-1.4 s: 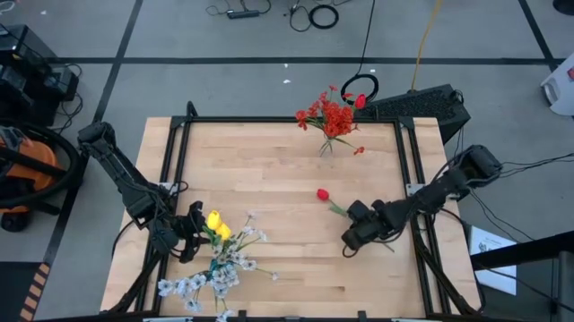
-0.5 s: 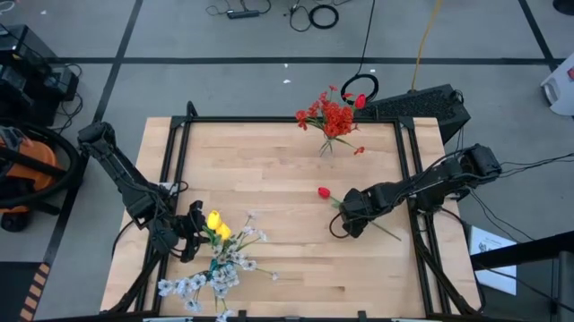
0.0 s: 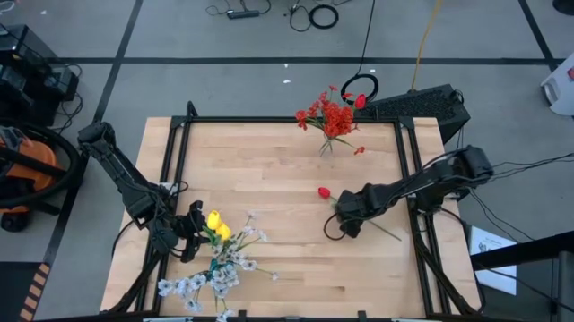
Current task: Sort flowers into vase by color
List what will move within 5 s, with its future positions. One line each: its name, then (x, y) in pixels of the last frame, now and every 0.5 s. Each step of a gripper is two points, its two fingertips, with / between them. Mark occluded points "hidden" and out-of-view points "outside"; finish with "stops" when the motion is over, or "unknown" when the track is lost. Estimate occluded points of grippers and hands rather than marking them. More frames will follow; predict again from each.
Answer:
red tulip: (356, 213) (348, 212) (341, 210) (333, 209) (328, 207) (326, 206) (326, 206) (322, 202) (317, 195) (313, 182) (318, 146)
robot's left gripper: (218, 233)/(217, 240) (218, 233)/(217, 241) (216, 226)/(215, 234) (216, 210)/(216, 214) (230, 208)/(230, 208) (233, 198)/(233, 198) (229, 195)/(229, 195) (222, 190)/(222, 190) stops
robot's right gripper: (353, 216)/(358, 209) (352, 215)/(353, 214) (336, 208)/(336, 208) (333, 209)/(333, 209) (328, 208)/(328, 208) (325, 207)/(326, 207) (325, 207)/(326, 207) (325, 207)/(326, 207) (320, 205)/(320, 205) (310, 179)/(310, 179) (309, 137)/(309, 137)

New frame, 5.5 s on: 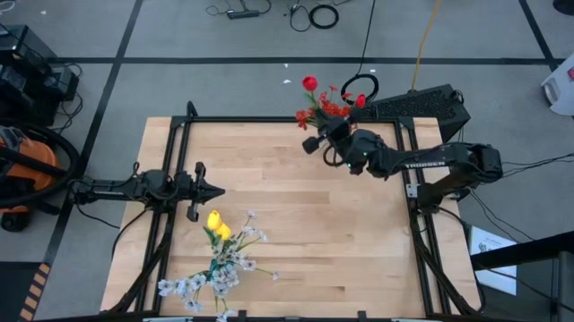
red tulip: (322, 116) (322, 114) (322, 115) (324, 118) (328, 122) (337, 127) (341, 132) (341, 135) (341, 137) (340, 139) (340, 142)
glass vase with red flowers: (331, 125) (332, 124) (333, 122) (334, 122) (338, 123) (342, 125) (345, 128) (346, 131) (346, 132) (346, 134) (345, 137)
robot's right gripper: (314, 109)/(314, 109) (315, 103)/(315, 103) (317, 110)/(317, 110) (319, 117)/(319, 117) (323, 121)/(323, 121) (335, 125)/(335, 125) (338, 132)/(338, 132) (339, 139)/(339, 139) (339, 142)/(339, 142) (336, 147)/(339, 146) (337, 150)/(341, 149)

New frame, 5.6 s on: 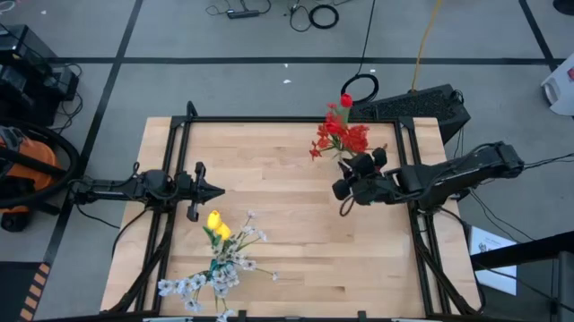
robot's right gripper: (339, 162)/(343, 159) (345, 168)/(346, 167) (348, 163)/(351, 160) (339, 166)/(342, 161) (338, 164)/(341, 157) (352, 195)/(352, 194) (347, 216)/(347, 216) (348, 215)/(348, 215) (346, 209)/(346, 209) (343, 198)/(343, 198) (347, 193)/(347, 193)

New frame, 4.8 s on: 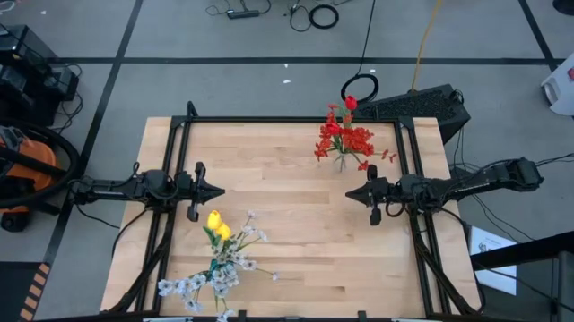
robot's right gripper: (345, 195)/(345, 195) (353, 188)/(353, 188) (362, 182)/(362, 182) (368, 180)/(368, 180) (364, 183)/(364, 183) (360, 190)/(360, 190) stops

